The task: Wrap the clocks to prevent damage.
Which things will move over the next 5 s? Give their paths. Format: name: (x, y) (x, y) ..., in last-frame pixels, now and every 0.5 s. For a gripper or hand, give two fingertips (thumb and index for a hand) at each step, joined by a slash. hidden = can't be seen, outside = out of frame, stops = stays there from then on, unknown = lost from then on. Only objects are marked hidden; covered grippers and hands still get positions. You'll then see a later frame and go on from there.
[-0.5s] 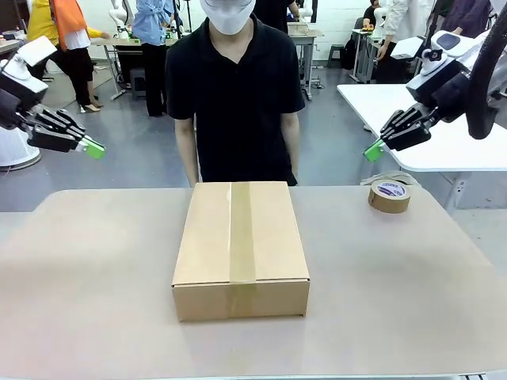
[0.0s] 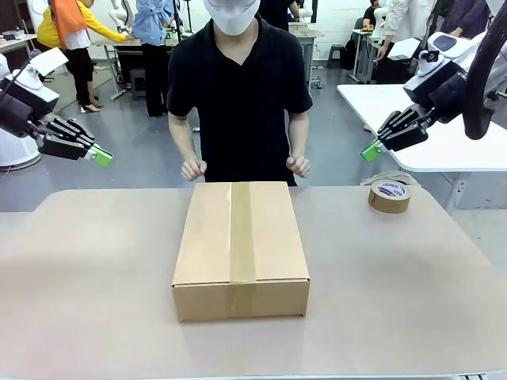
taped cardboard box: (241, 251) (251, 227) (261, 203) (271, 179) (330, 144) (381, 120) (409, 119) (432, 122) (446, 123) stops
hand on the left: (204, 165)/(200, 173) (209, 154)/(204, 168) (214, 143)/(209, 162) (219, 132)/(213, 156) (276, 117)/(283, 137) (335, 108)/(350, 124) (364, 113)/(380, 126) (385, 121)/(401, 131) (399, 126)/(415, 135) (404, 130)/(420, 140) (407, 132)/(422, 143)
hand on the right: (288, 162)/(293, 170) (288, 152)/(295, 163) (287, 142)/(297, 155) (287, 131)/(299, 148) (313, 110)/(324, 110) (336, 96)/(344, 94) (359, 96)/(365, 97) (381, 99)/(387, 103) (394, 101)/(401, 107) (393, 102)/(399, 110) (392, 102)/(398, 112)
robot's left gripper: (109, 162)/(109, 162) (109, 161)/(109, 161) (109, 161)/(109, 161) (95, 162)/(109, 147) (92, 159)/(109, 143) (91, 161)/(109, 145) (88, 162)/(105, 146) (88, 163)/(106, 147) (86, 154)/(102, 137) (58, 145)/(75, 128) (59, 148)/(75, 130)
robot's right gripper: (363, 159)/(363, 159) (364, 159)/(364, 159) (364, 159)/(364, 159) (364, 149)/(373, 161) (364, 150)/(373, 162) (365, 150)/(375, 163) (366, 150)/(375, 162) (365, 150)/(375, 162) (366, 146)/(375, 159) (374, 142)/(383, 160) (381, 144)/(393, 161)

